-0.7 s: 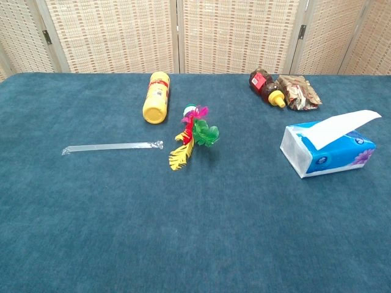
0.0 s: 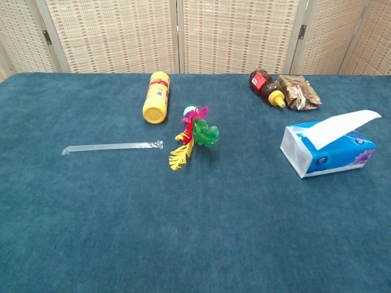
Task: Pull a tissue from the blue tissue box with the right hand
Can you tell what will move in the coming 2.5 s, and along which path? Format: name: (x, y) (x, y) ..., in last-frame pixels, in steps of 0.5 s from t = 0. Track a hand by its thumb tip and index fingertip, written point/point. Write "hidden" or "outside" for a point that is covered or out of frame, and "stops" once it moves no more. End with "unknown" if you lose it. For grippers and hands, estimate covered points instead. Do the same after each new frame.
white tissue: (337, 128) (337, 128) (335, 131) (338, 121) (366, 135) (376, 175)
right robot hand: outside (379, 136)/(365, 106) (357, 131)/(350, 120) (357, 110)/(349, 101) outside outside

